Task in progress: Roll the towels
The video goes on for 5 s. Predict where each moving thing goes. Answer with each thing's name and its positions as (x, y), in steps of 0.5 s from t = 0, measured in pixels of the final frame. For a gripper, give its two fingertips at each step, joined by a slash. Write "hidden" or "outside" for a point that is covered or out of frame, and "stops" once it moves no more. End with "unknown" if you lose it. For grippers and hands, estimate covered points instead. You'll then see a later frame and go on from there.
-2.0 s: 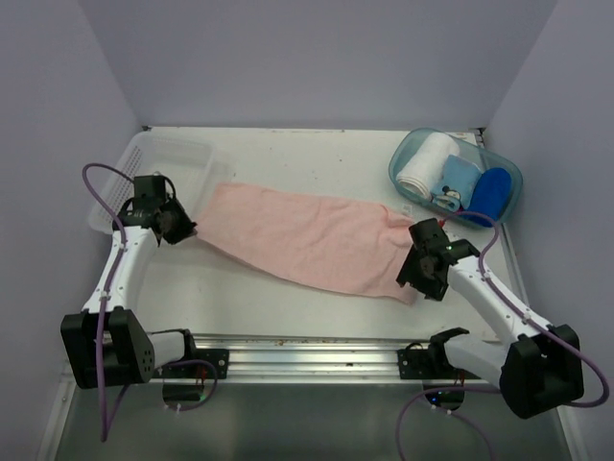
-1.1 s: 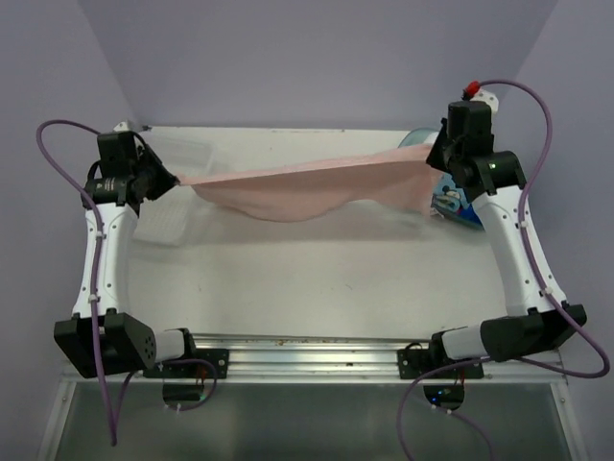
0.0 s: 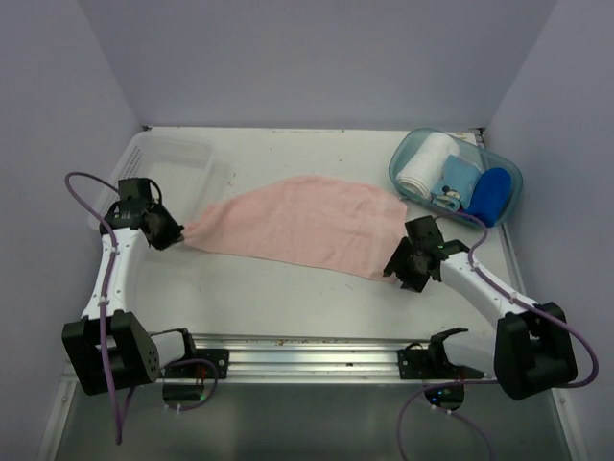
pink towel: (314, 226) (311, 225) (314, 226) (316, 228) (316, 228) (316, 226) (318, 220) (331, 215) (327, 269) (316, 280) (317, 263)
robot's left gripper: (181, 238)/(181, 238) (183, 237)/(183, 237) (183, 237)/(183, 237) (183, 236)/(183, 236) (183, 236)/(183, 236) (184, 234)/(184, 234) (176, 177)/(176, 177) (127, 129)/(127, 129) (117, 168)/(117, 168) (188, 224)/(188, 224) (188, 209)/(188, 209)
robot's right gripper: (385, 275)/(401, 285) (384, 274)/(388, 278) (398, 277)/(398, 277) (397, 278)/(411, 288) (399, 278)/(405, 281) (415, 270)/(415, 270) (463, 199)/(463, 199) (556, 193)/(556, 193) (559, 239)/(559, 239) (453, 248)/(453, 248) (445, 218)/(445, 218)

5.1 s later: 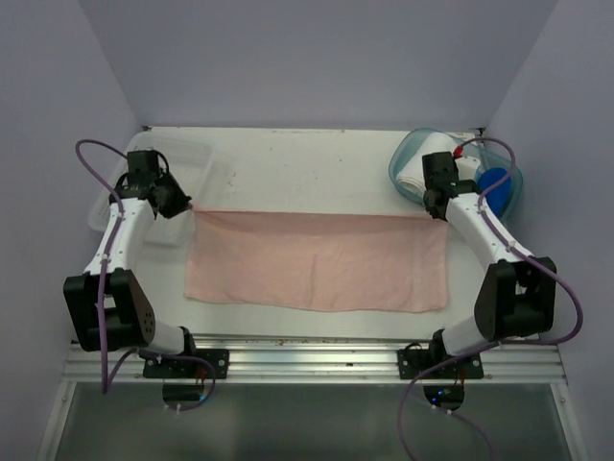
pink towel: (318, 260) (322, 256) (321, 264) (320, 271) (321, 273) (322, 276) stops
robot's left gripper: (189, 206)/(189, 206) (198, 202)/(198, 202) (192, 228)/(192, 228) (190, 241)/(190, 241) (193, 262)/(193, 262) (188, 255)/(188, 255) (191, 278)/(191, 278) (187, 281)/(197, 273) (210, 253)/(214, 251) (208, 265)/(213, 262) (199, 258)/(206, 255)
robot's right gripper: (449, 214)/(449, 214) (451, 207)/(451, 207) (452, 266)/(452, 266) (451, 276)/(452, 276) (453, 286)/(453, 286) (459, 285)/(459, 285) (454, 299)/(454, 299) (445, 289)/(459, 304) (431, 269)/(431, 270) (427, 272)/(427, 272) (437, 270)/(437, 270)

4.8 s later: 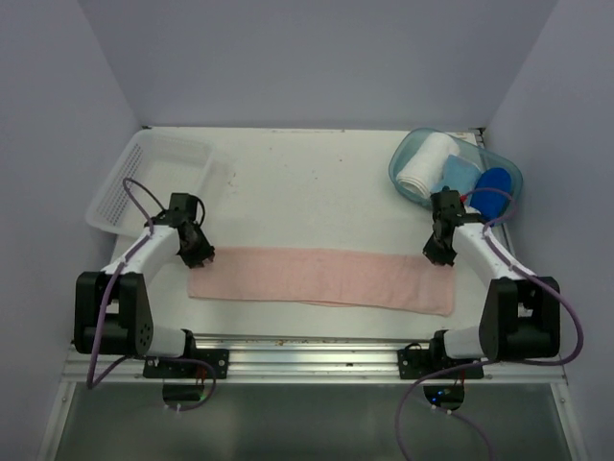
pink towel: (321, 278) (321, 278) (321, 278) (321, 278) (321, 278) (321, 278) (321, 278) (321, 278) (310, 272) (298, 267) (295, 266)
white plastic basket: (153, 185) (153, 185) (153, 185) (152, 173) (152, 166) stops
robot's left gripper: (204, 264)/(211, 260) (197, 247)/(203, 244) (168, 249)/(173, 246) (166, 241)/(170, 238) (176, 234)/(181, 231) (189, 276)/(203, 268) (186, 283)/(200, 273) (190, 280)/(204, 271) (195, 268)/(195, 268) (179, 227)/(179, 227) (180, 230)/(180, 230)
robot's right gripper: (435, 262)/(435, 262) (435, 273)/(435, 273) (434, 271)/(434, 271) (432, 271)/(432, 271) (433, 267)/(433, 267) (433, 265)/(433, 265) (434, 264)/(434, 264) (434, 266)/(434, 266) (435, 267)/(435, 267) (421, 274)/(425, 276) (416, 274)/(418, 275)

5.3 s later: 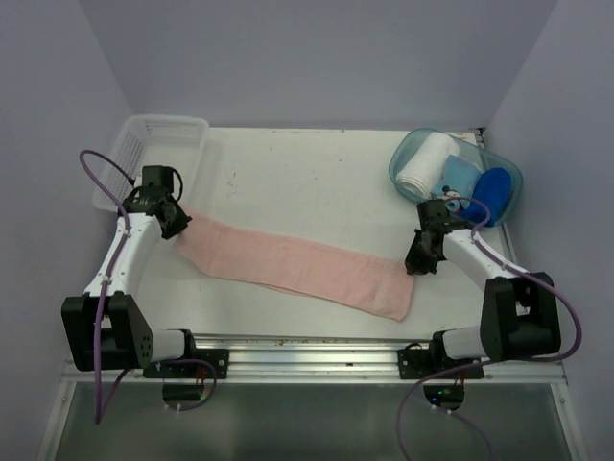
pink towel: (295, 266) (295, 264) (288, 261) (276, 259) (264, 256) (265, 254) (273, 257) (279, 256) (284, 259) (287, 261) (289, 262)
robot's left gripper: (180, 229)/(180, 229) (176, 228)/(176, 228) (176, 225)/(176, 225) (164, 201)/(164, 201) (210, 197)/(210, 197) (275, 215)/(275, 215) (293, 228)/(293, 228) (295, 221)/(295, 221) (309, 222)/(309, 222) (323, 240)/(323, 240) (329, 247)/(329, 247)
robot's right gripper: (409, 271)/(410, 272) (418, 267)/(419, 267) (411, 289)/(415, 291) (387, 284)/(388, 284) (340, 270)/(341, 270) (333, 265)/(334, 265) (342, 264)/(346, 265) (346, 265)/(346, 265) (353, 268)/(353, 268) stops

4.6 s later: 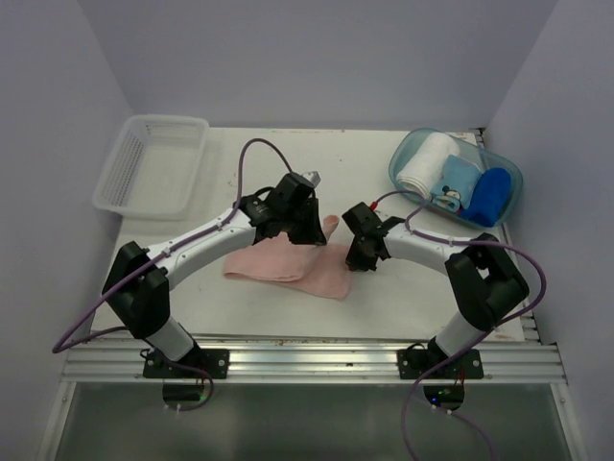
pink towel: (287, 261) (290, 262) (291, 262) (292, 263) (295, 263) (296, 263) (296, 263) (296, 264) (295, 265) (303, 268) (310, 271)
robot's left gripper: (325, 242)/(325, 242) (331, 249)/(331, 249) (334, 252)/(334, 252) (332, 260)/(342, 259) (310, 246)/(318, 244) (270, 254)/(276, 253) (257, 250)/(263, 248) (249, 269)/(255, 268) (237, 270)/(243, 269) (244, 283)/(249, 281) (248, 249)/(253, 247)
robot's right gripper: (352, 268)/(352, 268) (352, 267)/(352, 267) (352, 267)/(352, 267) (352, 267)/(352, 267) (373, 255)/(375, 256) (355, 256)/(357, 257) (352, 245)/(353, 245) (349, 280)/(350, 280) (341, 288)/(342, 288) (361, 284)/(362, 284) (366, 255)/(367, 255)

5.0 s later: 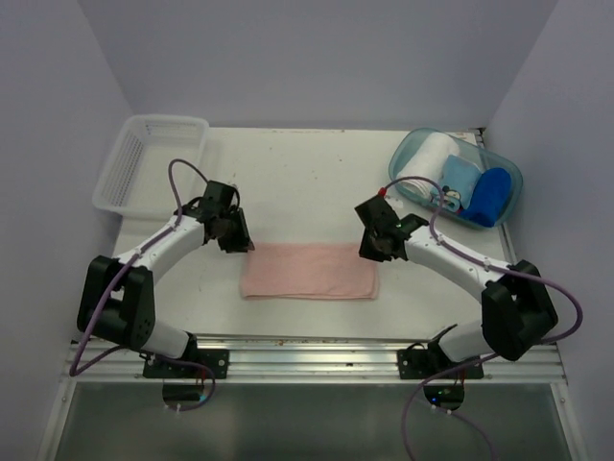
pink towel: (310, 271) (310, 268) (310, 268) (307, 269) (301, 255) (298, 249) stops
robot's left gripper: (248, 249)/(253, 247) (248, 250)/(253, 248) (252, 222)/(258, 221) (250, 258)/(255, 258) (259, 279)/(264, 278) (284, 228)/(288, 228) (285, 218)/(289, 217) (276, 204)/(284, 202) (268, 281)/(273, 280) (277, 279)/(282, 278) (271, 287)/(275, 287)
robot's right gripper: (366, 255)/(367, 255) (368, 256)/(369, 256) (364, 258)/(365, 258) (361, 270)/(362, 270) (324, 204)/(325, 204) (321, 254)/(322, 254) (315, 293)/(316, 292) (317, 278)/(319, 277) (320, 291)/(322, 291) (319, 295)/(319, 295) (322, 297)/(323, 297)

